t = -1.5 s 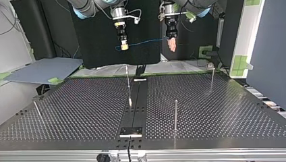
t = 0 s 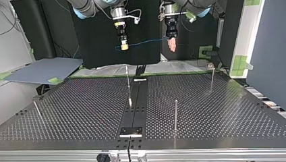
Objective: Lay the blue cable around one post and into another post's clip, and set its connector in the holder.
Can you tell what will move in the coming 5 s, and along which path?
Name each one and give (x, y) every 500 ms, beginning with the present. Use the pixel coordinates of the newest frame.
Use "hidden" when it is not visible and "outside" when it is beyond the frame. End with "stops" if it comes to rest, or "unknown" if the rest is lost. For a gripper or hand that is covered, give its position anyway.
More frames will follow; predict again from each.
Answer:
blue cable: (144, 43) (144, 43) (144, 43) (144, 42) (144, 39) (144, 40) (145, 46) (146, 54) (148, 62) (150, 70) (157, 79)
robot's left gripper: (172, 44) (172, 44) (172, 44) (172, 44) (168, 33) (167, 33) (167, 38) (172, 48) (175, 62) (188, 77) (208, 88)
robot's right gripper: (124, 47) (124, 47) (124, 47) (124, 47) (128, 44) (128, 44) (130, 50) (127, 63) (119, 72) (118, 74) (122, 80)

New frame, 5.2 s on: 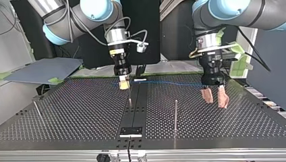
blue cable: (160, 82) (162, 93) (158, 107) (157, 111) (153, 110) (152, 108) (151, 105) (150, 100) (147, 99) (145, 97) (144, 95)
robot's left gripper: (214, 95) (215, 108) (207, 119) (206, 124) (202, 120) (199, 115) (194, 112) (193, 112) stops
robot's right gripper: (125, 83) (124, 97) (116, 112) (119, 113) (112, 114) (109, 112) (110, 101) (110, 91) (107, 74) (97, 62) (96, 57)

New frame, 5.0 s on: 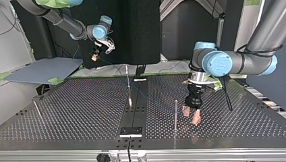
blue cable: (144, 95) (144, 95) (146, 93) (148, 91) (151, 87) (152, 85) (153, 86) stops
robot's right gripper: (96, 57) (92, 59) (86, 54) (89, 48) (96, 38) (98, 39) (98, 47) (97, 51) (93, 56) (88, 64) (87, 65)

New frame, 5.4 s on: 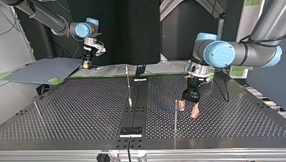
robot's left gripper: (188, 107) (188, 99) (193, 92) (213, 101) (226, 107) (223, 97) (217, 87) (217, 81) (216, 83) stops

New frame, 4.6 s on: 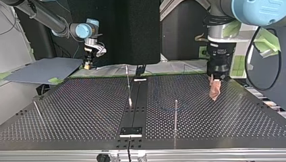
robot's left gripper: (215, 83) (216, 83) (219, 84) (220, 84) (218, 82) (218, 82) (218, 83) (218, 83) (199, 78) (170, 63) (162, 46)

